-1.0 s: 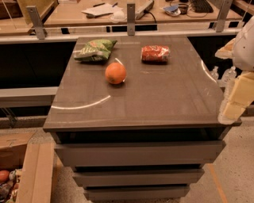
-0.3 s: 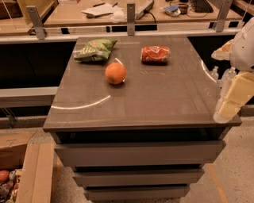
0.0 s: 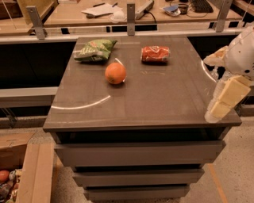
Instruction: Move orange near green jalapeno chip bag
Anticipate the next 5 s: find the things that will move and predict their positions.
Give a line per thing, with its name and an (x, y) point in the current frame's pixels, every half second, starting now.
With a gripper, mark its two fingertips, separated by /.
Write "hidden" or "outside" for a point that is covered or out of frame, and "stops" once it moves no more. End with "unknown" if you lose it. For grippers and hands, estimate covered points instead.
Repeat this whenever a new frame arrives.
orange: (115, 73) (115, 73) (115, 73) (115, 73) (115, 73) (115, 73) (115, 73) (115, 73) (115, 73) (112, 71) (110, 63)
robot gripper: (210, 119)/(204, 61) (190, 120)/(187, 66) (183, 120)/(181, 68) (164, 115)/(167, 66) (144, 110)/(152, 66) (131, 102)/(143, 62) (118, 94)/(133, 58) (112, 87)/(124, 60) (107, 81)/(115, 62) (105, 78)/(112, 60) (102, 69)/(109, 52)

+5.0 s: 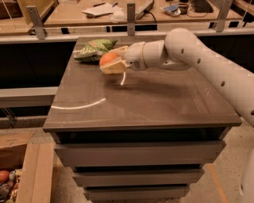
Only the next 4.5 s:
orange: (110, 63) (109, 60) (108, 57) (107, 61) (107, 62) (106, 63) (103, 64) stops
robot gripper: (102, 69)/(109, 52) (101, 65)/(109, 49) (100, 61)/(108, 46) (99, 65)/(108, 50) (99, 67)/(108, 52) (100, 71)/(112, 52) (102, 79)/(121, 48) (105, 79)/(124, 47) (112, 80)/(129, 46) (122, 81)/(137, 47)

